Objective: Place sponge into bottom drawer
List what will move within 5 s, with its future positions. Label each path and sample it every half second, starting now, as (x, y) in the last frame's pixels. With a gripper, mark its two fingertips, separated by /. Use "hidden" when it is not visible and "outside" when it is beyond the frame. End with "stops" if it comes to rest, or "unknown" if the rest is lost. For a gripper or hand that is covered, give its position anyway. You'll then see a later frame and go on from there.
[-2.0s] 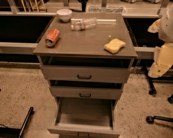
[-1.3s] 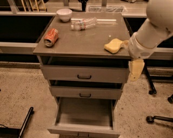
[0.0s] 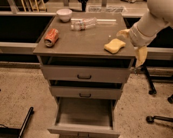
yellow sponge: (115, 46) (115, 46) (115, 46) (115, 46) (115, 46) (115, 46) (114, 46) (112, 45) (112, 45) (112, 44) (112, 46)
robot gripper with yellow fingers: (117, 35)/(137, 67) (114, 34)/(138, 60) (112, 32)/(139, 53) (109, 32)/(139, 48) (106, 33)/(136, 48) (103, 34)/(133, 47) (104, 37)/(128, 46) (108, 40)/(122, 45) (110, 41)/(120, 44) (112, 41)/(120, 44) (114, 42)/(120, 46)

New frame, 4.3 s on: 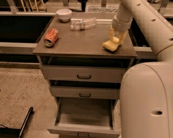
yellow sponge: (112, 44) (112, 46) (113, 47) (113, 51) (112, 54) (112, 53) (113, 60) (115, 68) (115, 71) (120, 82) (121, 89)
robot gripper with yellow fingers: (111, 40)/(120, 44) (113, 42)/(120, 45) (116, 43)/(120, 46) (118, 46)/(120, 50) (117, 50)/(120, 54) (117, 49)/(120, 53) (118, 56)/(121, 60) (119, 64)/(121, 67) (118, 66)/(120, 70) (123, 77)/(124, 79) (123, 84)/(124, 86)

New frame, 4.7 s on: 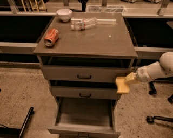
yellow sponge: (122, 85) (120, 90) (117, 96) (116, 99) (113, 102) (109, 105) (108, 107) (107, 108) (106, 111) (106, 114) (106, 117)
robot gripper with yellow fingers: (124, 80)/(126, 83) (122, 86)/(123, 88) (120, 91)/(121, 94) (118, 95)/(119, 98) (115, 98)/(116, 101) (112, 102)/(113, 105) (111, 104)/(112, 106) (109, 106)/(111, 108) (108, 108)/(110, 110) (108, 111)/(109, 114) (106, 112)/(110, 115)

